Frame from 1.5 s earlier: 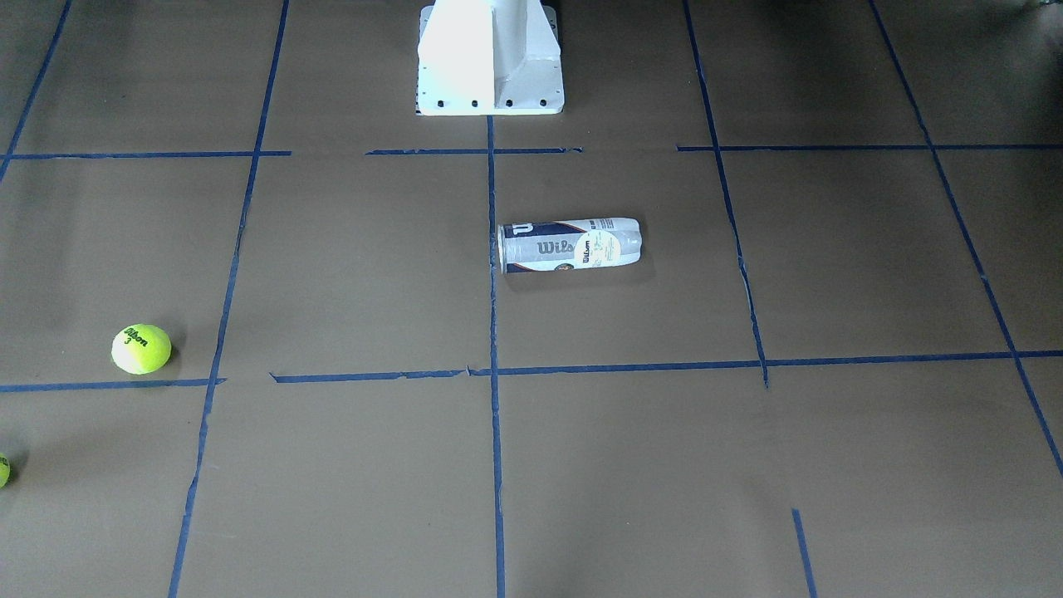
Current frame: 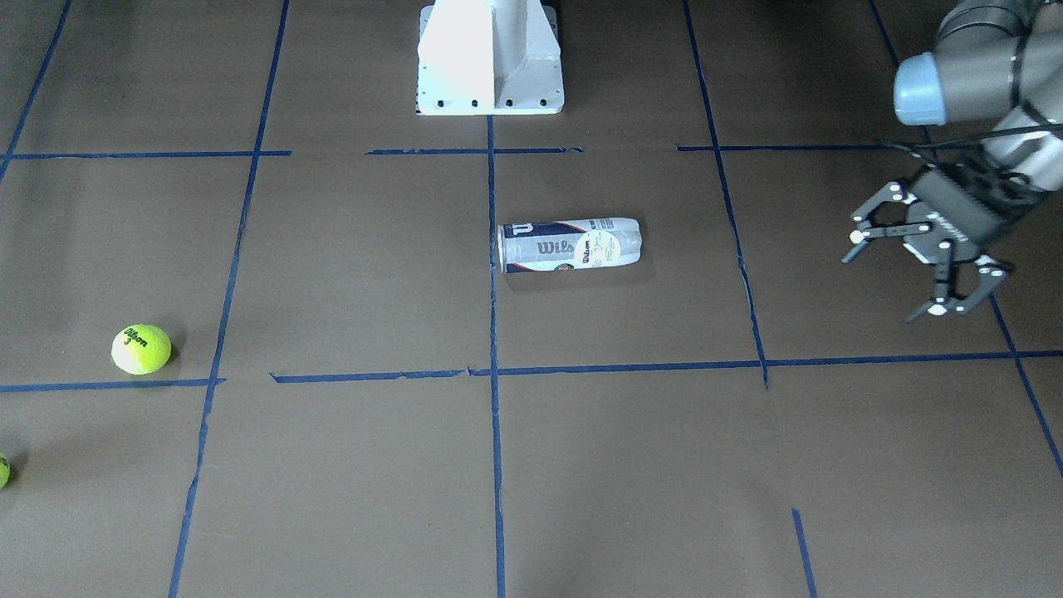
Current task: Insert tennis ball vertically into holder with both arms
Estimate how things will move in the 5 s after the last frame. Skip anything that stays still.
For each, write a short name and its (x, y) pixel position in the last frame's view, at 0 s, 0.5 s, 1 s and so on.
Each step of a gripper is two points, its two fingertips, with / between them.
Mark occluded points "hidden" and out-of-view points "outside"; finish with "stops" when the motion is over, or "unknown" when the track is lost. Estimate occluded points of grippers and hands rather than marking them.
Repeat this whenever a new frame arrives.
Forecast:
white Wilson tennis ball can: (570, 244) (570, 244) (570, 244) (570, 244) (570, 244) (570, 244) (569, 244) (569, 243) (567, 243) (554, 241) (511, 224)
robot's left gripper: (808, 322)/(759, 264) (619, 291)/(588, 239) (536, 254)/(516, 207) (519, 250)/(508, 206) (521, 259)/(511, 216) (520, 262)/(511, 220) (518, 272)/(509, 230) (520, 273)/(511, 233) (517, 273)/(509, 238) (501, 272)/(492, 236) (465, 251)/(448, 209)

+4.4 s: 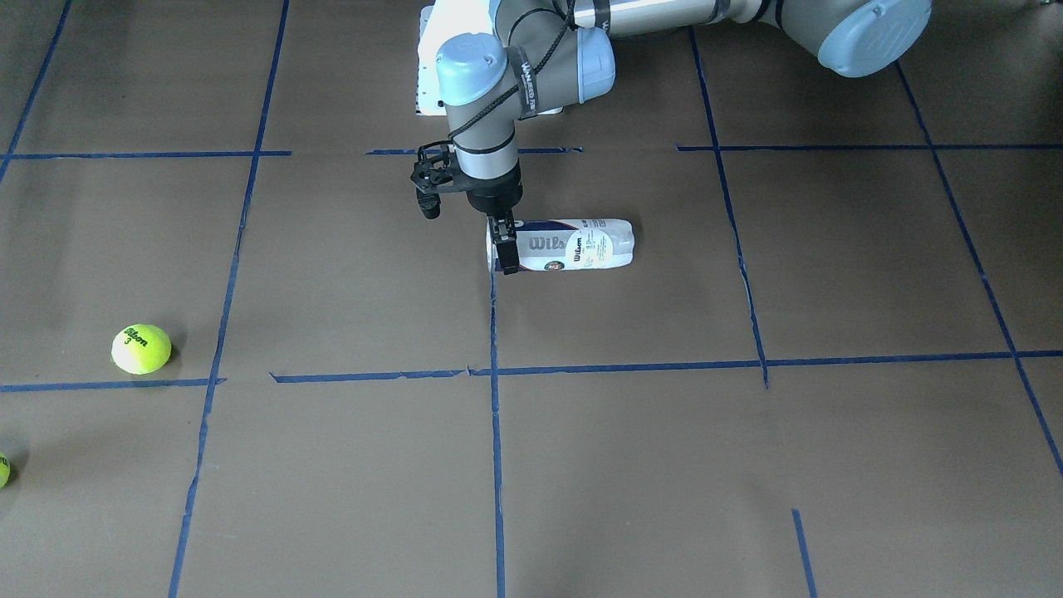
white Wilson tennis ball can: (561, 244) (519, 227) (491, 219) (471, 217) (472, 223) (485, 236) (499, 248) stops
robot's left gripper: (505, 274)/(497, 238) (475, 255)/(461, 215) (417, 226)/(392, 177) (427, 202)/(403, 146) (476, 257)/(453, 206) (485, 260)/(462, 211) (497, 263)/(470, 210) stops
robot's right gripper: outside outside outside outside outside outside outside outside (8, 300)/outside (103, 330)/(31, 361) (143, 333)/(77, 365)

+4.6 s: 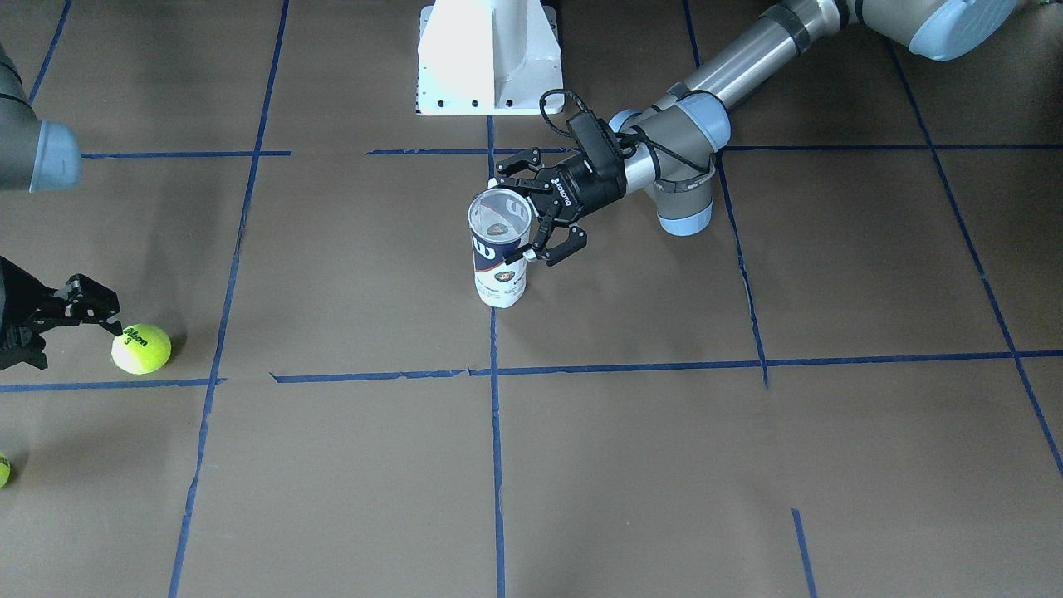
yellow tennis ball: (141, 349) (141, 349) (141, 349) (152, 352) (206, 321) (289, 268) (372, 215) (437, 188) (488, 169) hidden hidden
robot's right gripper: (111, 332)/(40, 363) (147, 333)/(81, 365) (167, 331)/(105, 362) (175, 343)/(132, 365) (224, 346)/(177, 367) (302, 281)/(250, 297) (419, 205)/(364, 215) (505, 170)/(451, 173) (532, 185)/(479, 186) (533, 197)/(468, 196) (537, 196)/(463, 195)

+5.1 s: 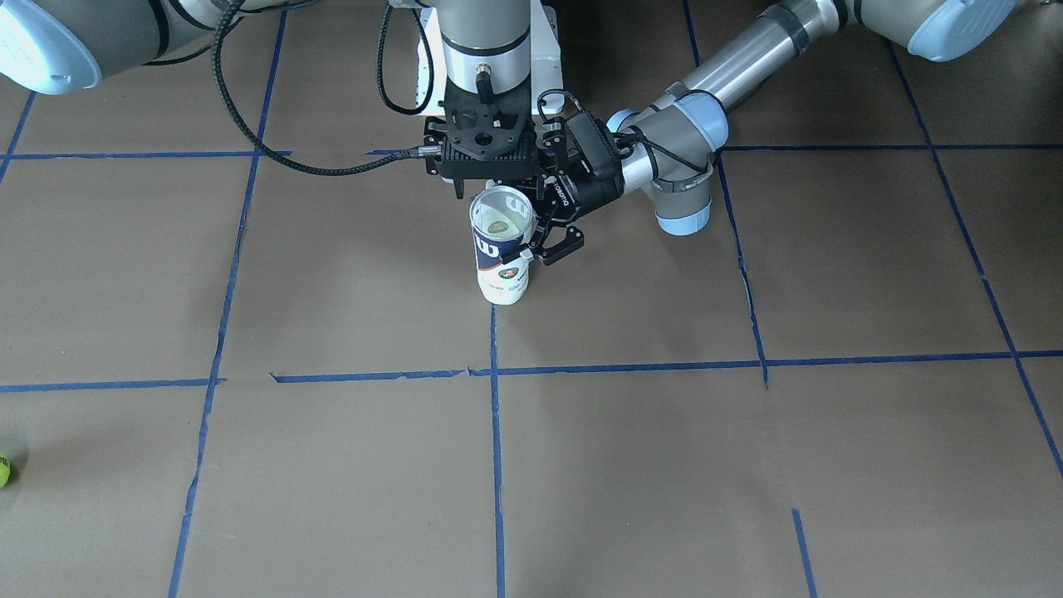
yellow tennis ball: (0, 470) (0, 470) (0, 470) (0, 470) (0, 470) (0, 470) (0, 471) (0, 473) (0, 479) (62, 422) (150, 350)
robot's right gripper: (536, 196)/(462, 197) (475, 228)/(397, 234) (295, 293)/(210, 313) (87, 359)/outside outside outside outside outside (3, 472)/outside (54, 460)/outside (185, 336)/(124, 355)

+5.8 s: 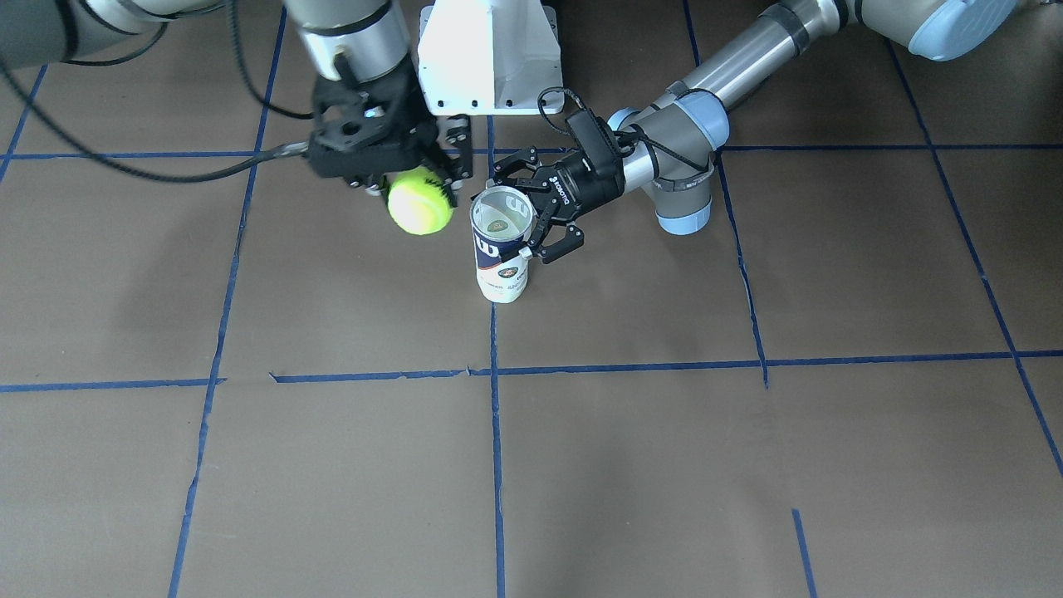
yellow tennis ball: (420, 201) (449, 213) (478, 224) (498, 233) stops
robot's left gripper: (497, 261)/(470, 209) (495, 260)/(469, 209) (494, 260)/(468, 208) (495, 260)/(468, 208) (498, 262)/(470, 208) (500, 251)/(468, 191) (544, 278)/(502, 218) (632, 364)/(573, 313) (788, 431)/(714, 387) (987, 439)/(901, 398) outside/(1057, 351)
robot's right gripper: (457, 202)/(401, 206) (513, 191)/(459, 193) (530, 190)/(474, 191) (539, 186)/(464, 188) (524, 190)/(447, 196) (401, 236)/(318, 250) (223, 287)/(128, 310) (16, 299)/outside outside outside outside

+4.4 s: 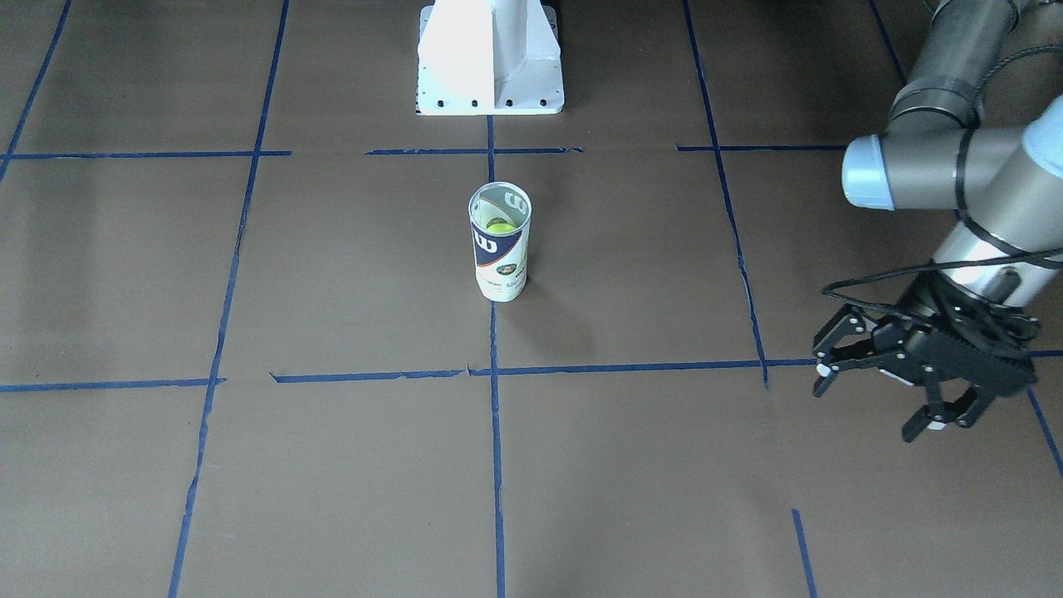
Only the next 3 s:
robot's left gripper: (954, 443)/(871, 401) outside/(1033, 363) outside outside outside outside outside

